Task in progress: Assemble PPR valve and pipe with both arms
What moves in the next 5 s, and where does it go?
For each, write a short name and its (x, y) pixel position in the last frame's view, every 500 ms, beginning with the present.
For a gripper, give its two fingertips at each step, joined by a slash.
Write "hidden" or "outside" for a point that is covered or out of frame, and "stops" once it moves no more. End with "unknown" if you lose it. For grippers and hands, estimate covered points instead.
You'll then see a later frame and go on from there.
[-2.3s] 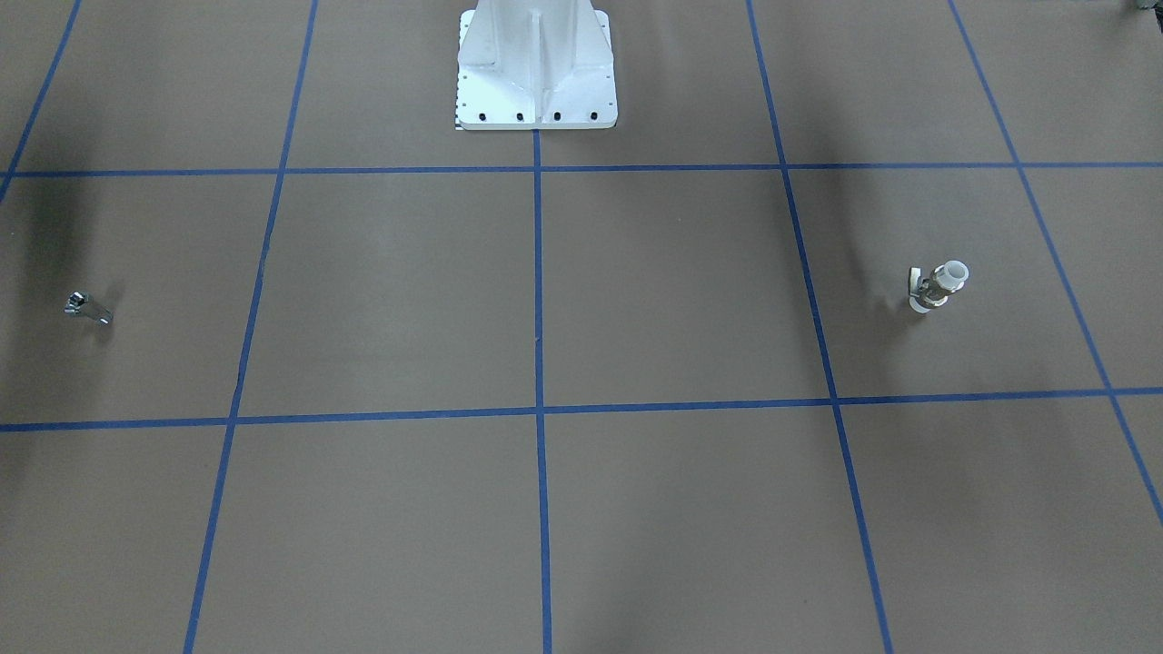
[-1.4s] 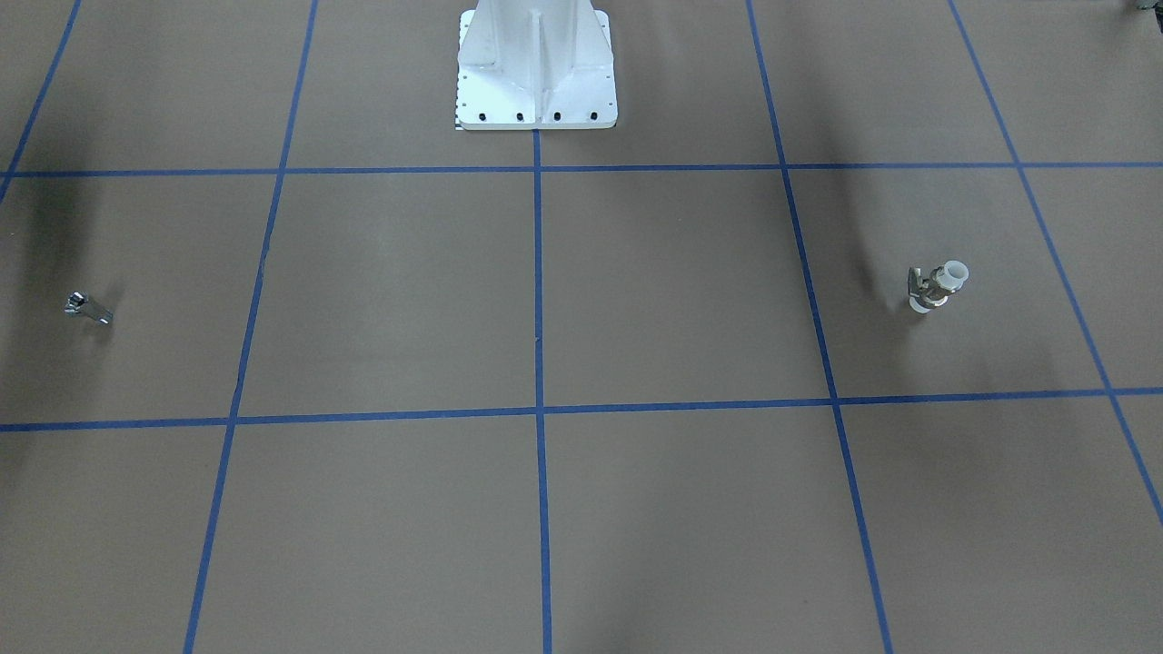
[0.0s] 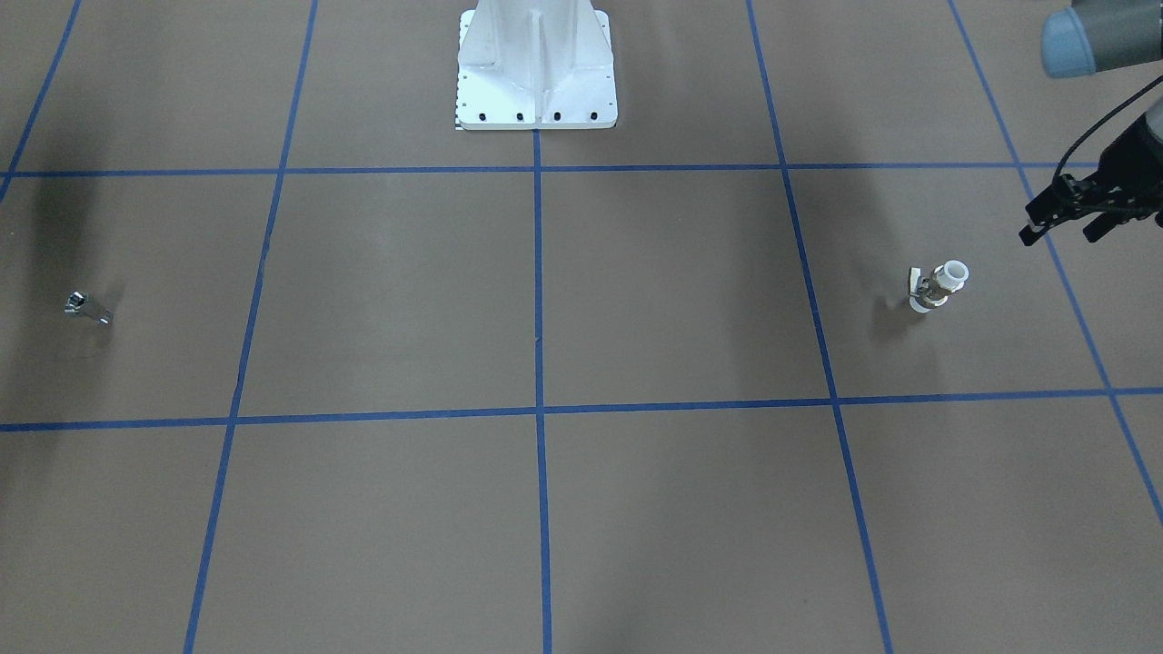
white PPR valve: (936, 287) (936, 287) (936, 287) (936, 287) (915, 279) (839, 286) (704, 311) (570, 336) (554, 344) (546, 351) (537, 359)
robot's left gripper: (1086, 240)/(1026, 242) (1013, 251)/(952, 251) (994, 266)/(934, 267) (978, 277)/(926, 279) (954, 277)/(926, 277) (900, 260)/(875, 261) (727, 272)/(700, 275) (589, 318)/(562, 321) (539, 345)/(511, 348) stops

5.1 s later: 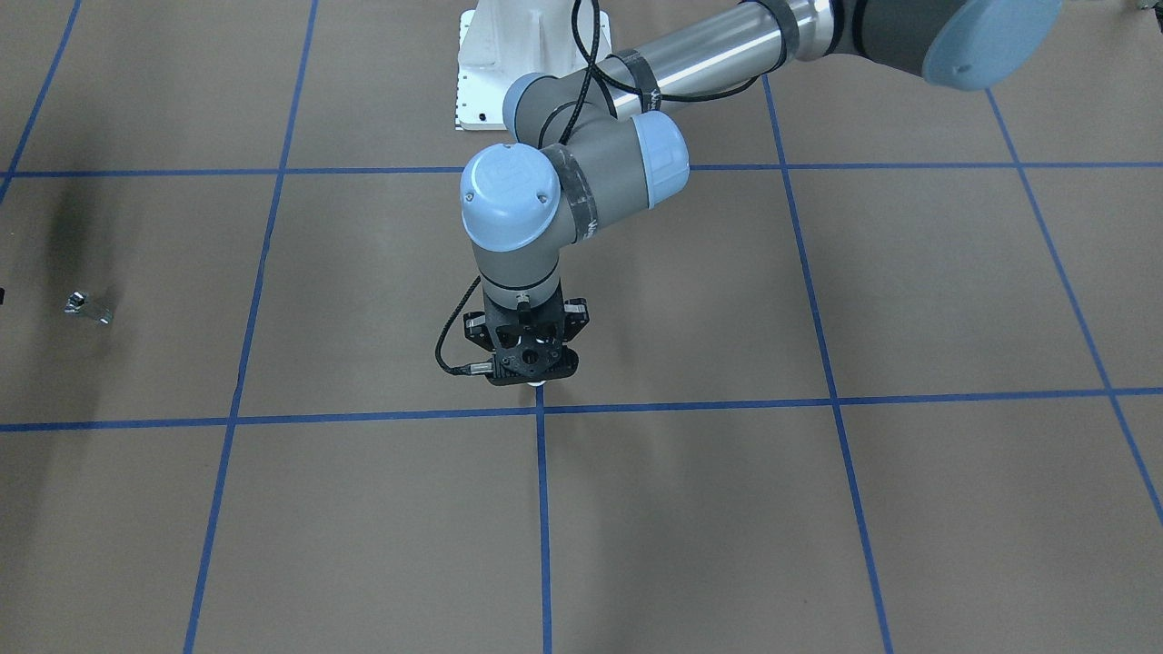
small chrome pipe fitting: (87, 309) (87, 309) (87, 309) (87, 309) (87, 309) (87, 309) (87, 309) (87, 309) (90, 310) (118, 322) (146, 334)
robot's left gripper: (544, 349)/(517, 352) (549, 351)/(523, 355) (565, 348)/(509, 355) (580, 340)/(510, 348) (701, 279)/(634, 278) (771, 253)/(706, 251) (774, 252)/(709, 249) (775, 252)/(710, 249) (776, 251)/(711, 248) (777, 251)/(711, 247) (827, 257)/(760, 249)
robot's right gripper: outside outside outside outside (21, 298)/outside (87, 299)/(14, 319) (101, 296)/(36, 314) (95, 299)/(44, 313) (84, 303)/(55, 311) (85, 304)/(64, 310) (127, 323)/(106, 328)

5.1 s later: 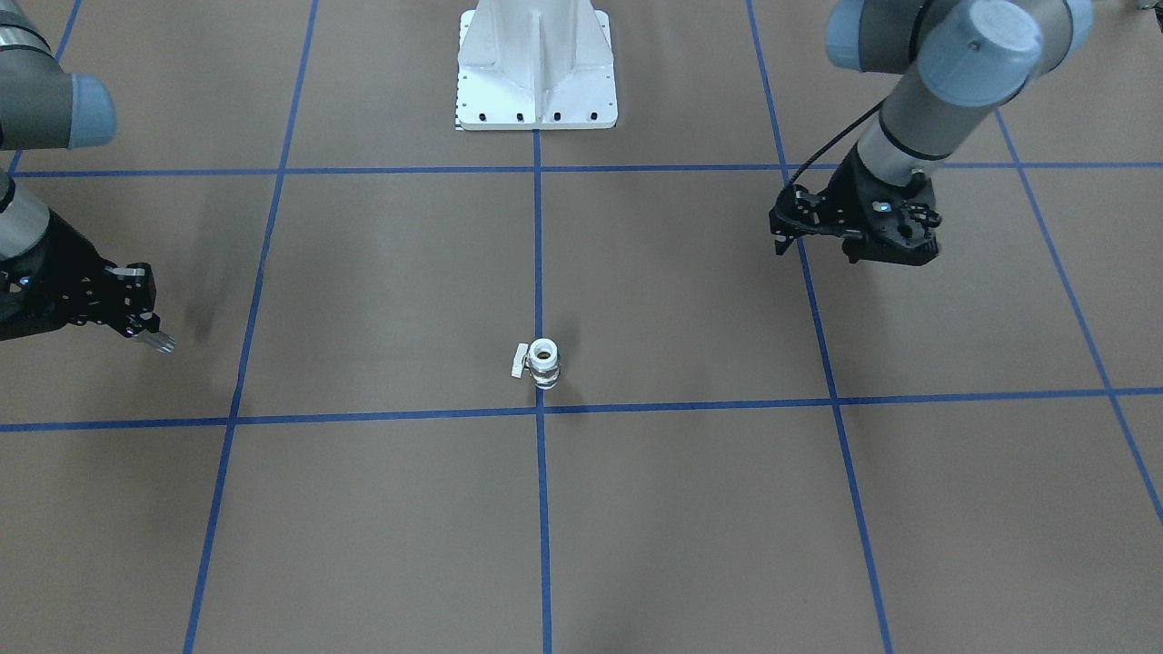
small chrome pipe fitting: (151, 336) (312, 335) (474, 334) (526, 335) (538, 337) stops
robot's left gripper: (846, 258)/(780, 249) (983, 256)/(914, 242) (1042, 248)/(972, 234) stops
robot's right gripper: (144, 331)/(122, 335) (341, 336)/(320, 337) (494, 332)/(472, 330) (545, 330)/(523, 328) (553, 332)/(531, 330) (558, 329)/(536, 326) (556, 330)/(533, 327) stops

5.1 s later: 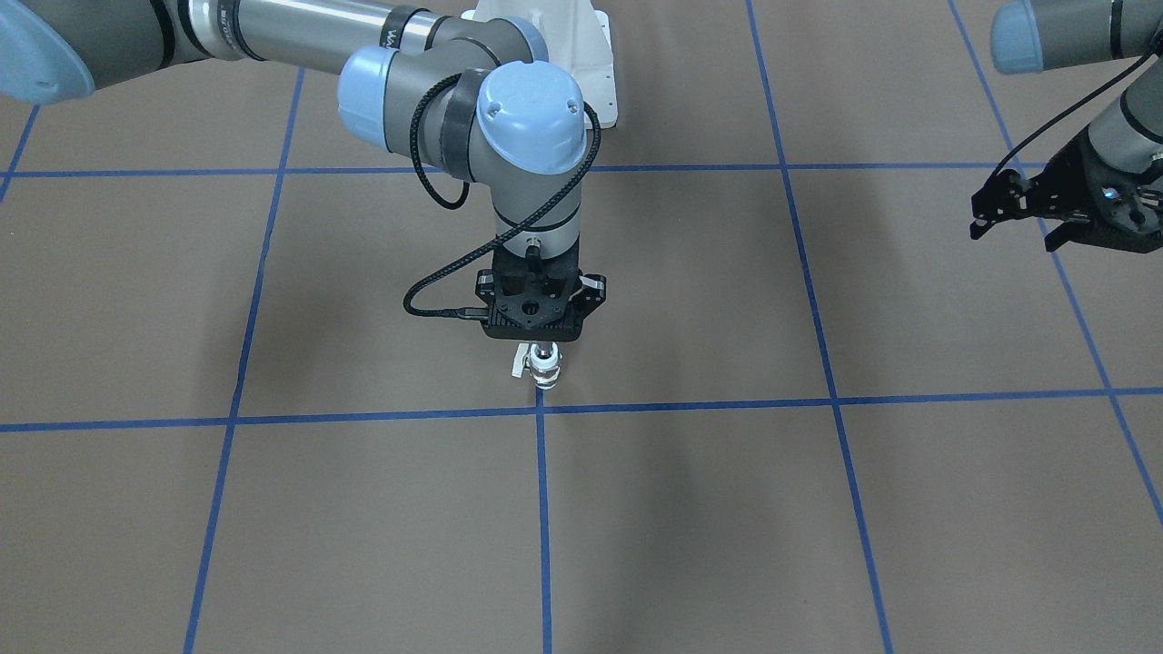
robot's right gripper: (553, 336)/(531, 335) (552, 338)/(530, 337) (552, 338)/(530, 337) (552, 339)/(530, 338) (550, 343)/(528, 342) (552, 346)/(530, 345) (554, 345)/(532, 344) (560, 345)/(524, 344) (563, 346)/(518, 344) (565, 336)/(500, 334) (435, 324)/(355, 326)

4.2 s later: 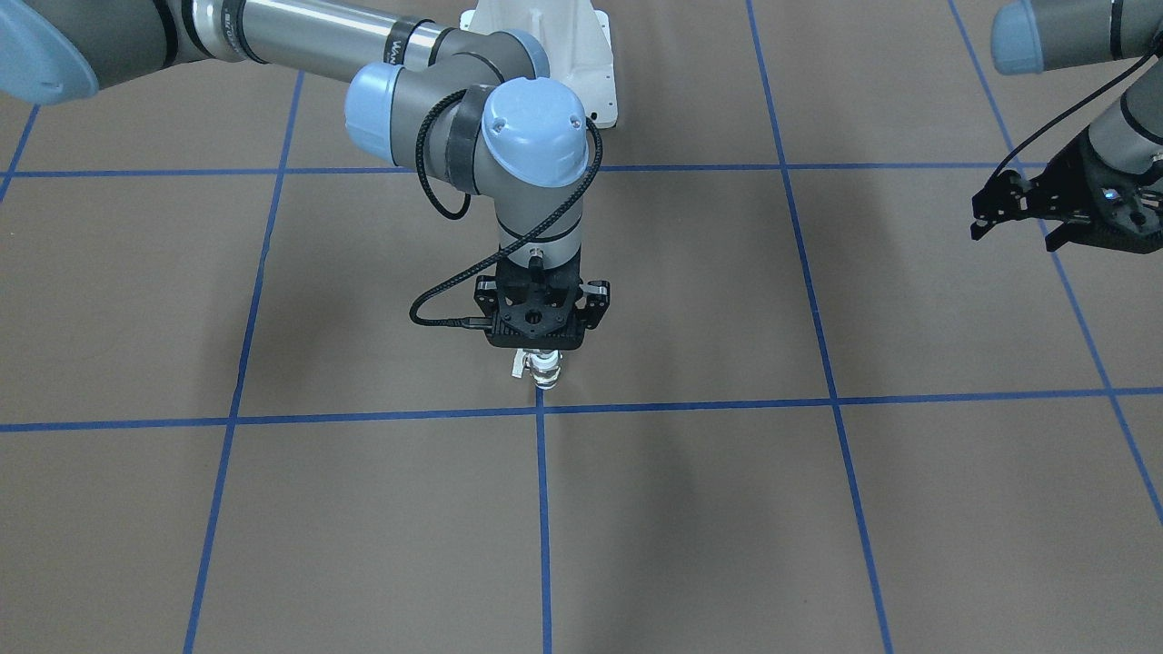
robot's left gripper: (1045, 247)/(975, 235) (1044, 246)/(975, 234) (1062, 246)/(991, 233) (1145, 244)/(1071, 228) outside/(1140, 224) outside outside outside outside stops
robot's right gripper: (565, 344)/(519, 342) (522, 327)/(444, 326) (320, 325)/(237, 332) (60, 321)/outside outside outside outside outside outside outside outside

